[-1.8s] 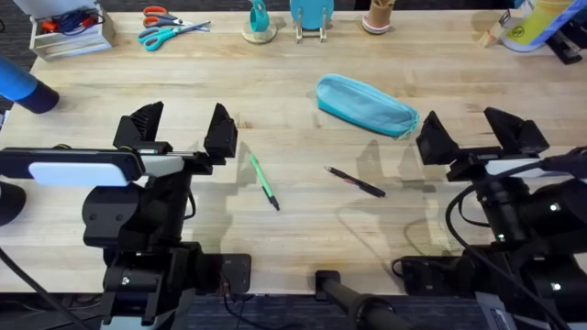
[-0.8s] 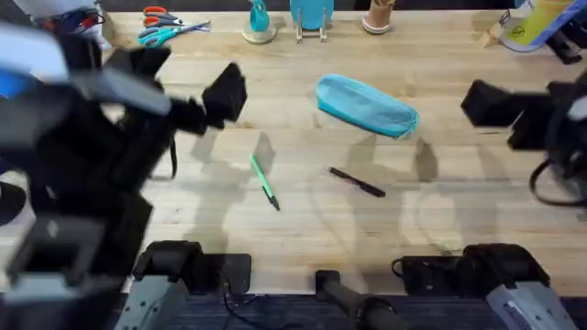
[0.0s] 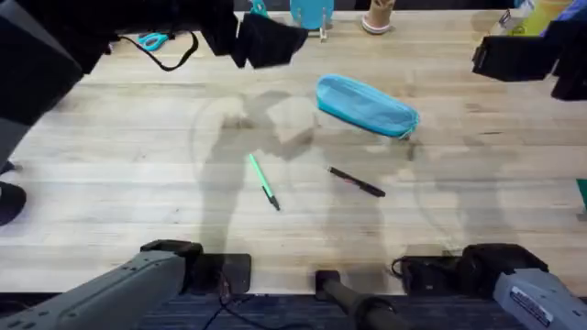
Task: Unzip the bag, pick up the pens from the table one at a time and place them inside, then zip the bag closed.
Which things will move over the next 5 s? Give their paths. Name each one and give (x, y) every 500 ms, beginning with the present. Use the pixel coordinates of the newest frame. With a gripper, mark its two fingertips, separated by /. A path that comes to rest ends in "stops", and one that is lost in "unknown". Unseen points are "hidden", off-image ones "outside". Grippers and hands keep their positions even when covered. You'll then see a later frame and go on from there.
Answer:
robot's left gripper: outside/(304, 28) outside/(301, 58) (286, 6)/(299, 66) (302, 17)/(309, 66) (319, 45)/(322, 87) (333, 58)/(334, 97) (340, 76)/(340, 95) (339, 85)/(339, 85) stops
robot's right gripper: (483, 51)/(552, 49) (478, 52)/(544, 49) (478, 52)/(544, 50) (478, 51)/(544, 49) (478, 51)/(544, 49) (478, 51)/(544, 49) (478, 51)/(544, 49) (478, 51)/(544, 49) (453, 91)/(504, 96) (450, 102)/(500, 112) (438, 106)/(484, 122)

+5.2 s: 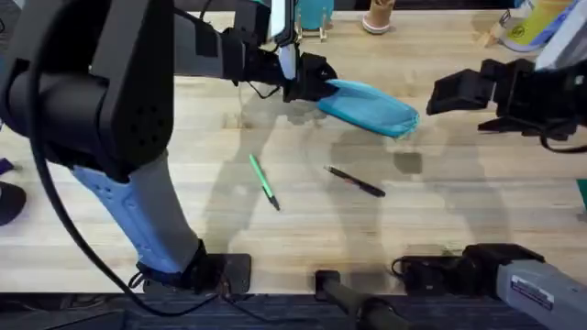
turquoise zippered pencil bag: (368, 107) (368, 107) (368, 107) (368, 107) (368, 107) (368, 107) (370, 107) (375, 105) (377, 105) (378, 103) (380, 101)
robot's right gripper: (434, 108)/(481, 124) (423, 117)/(468, 129) (407, 119)/(447, 129) (393, 118)/(431, 126) (397, 120)/(426, 125) (411, 122)/(411, 123) (418, 117)/(418, 117) (433, 103)/(433, 103) (433, 108)/(433, 108) (435, 106)/(435, 106) (440, 101)/(441, 101)

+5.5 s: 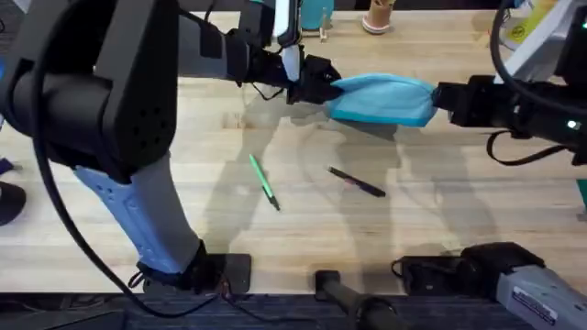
turquoise zippered pencil bag: (382, 99) (371, 92) (369, 95) (369, 103) (369, 110) stops
robot's right gripper: (439, 92)/(440, 92) (414, 84)/(414, 84) (411, 77)/(411, 77) (411, 105)/(412, 105) (386, 112)/(428, 109) (394, 122)/(438, 120) (432, 132)/(486, 137) (436, 129)/(490, 137) (417, 123)/(463, 131) (396, 121)/(438, 128) (395, 123)/(427, 128)

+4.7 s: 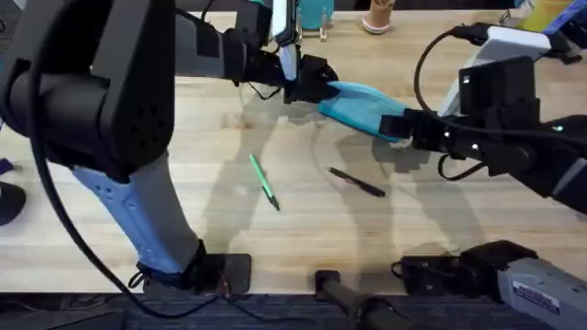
robot's right gripper: (391, 125)/(432, 131) (398, 123)/(423, 127) (407, 126)/(414, 127) (418, 126)/(418, 126) (425, 123)/(425, 123) (425, 117)/(425, 117) (418, 104)/(418, 104) (403, 94)/(403, 94) (359, 94)/(359, 94) (341, 88)/(341, 88) (325, 85)/(359, 85)

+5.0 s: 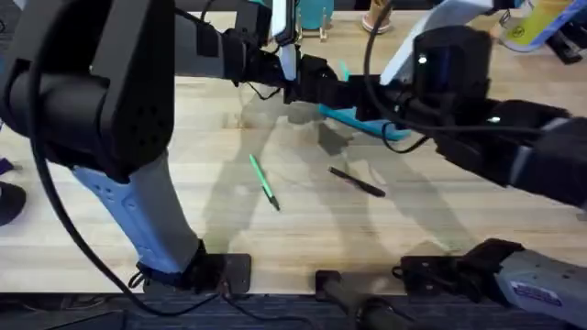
robot's left gripper: (340, 87)/(340, 87) (340, 87)/(340, 87) (339, 74)/(340, 101) (338, 70)/(339, 106) (320, 62)/(330, 99) (299, 61)/(314, 103) stops
robot's right gripper: (325, 85)/(359, 85) (346, 82)/(388, 82) (354, 78)/(398, 79) (361, 82)/(406, 82) (367, 80)/(417, 76) (378, 78)/(429, 68) (389, 83)/(408, 73) (404, 93)/(404, 93) (409, 88)/(409, 88) (400, 83)/(400, 83) (386, 100)/(386, 100)

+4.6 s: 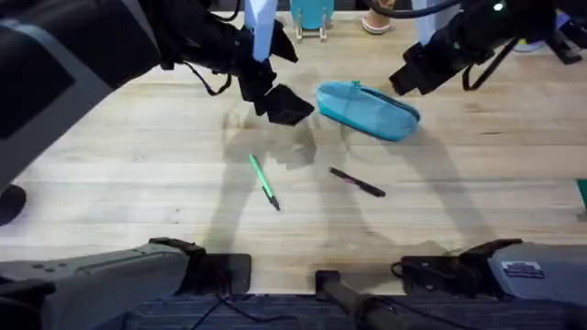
robot's left gripper: (298, 61)/(313, 104) (298, 61)/(313, 104) (298, 61)/(313, 104) (298, 61)/(313, 104) (298, 61)/(313, 104) (298, 61)/(313, 104) (298, 61)/(313, 104) (298, 61)/(313, 104) (293, 82)/(308, 121) (285, 73)/(302, 118) (284, 75)/(301, 120)
robot's right gripper: (399, 85)/(399, 85) (385, 101)/(385, 101) (368, 113)/(400, 92) (367, 112)/(400, 90) (380, 103)/(415, 79) (393, 101)/(434, 77) (435, 96)/(491, 65) (449, 149)/(503, 115) (407, 172)/(447, 134) (372, 175)/(405, 135) (353, 188)/(383, 153)

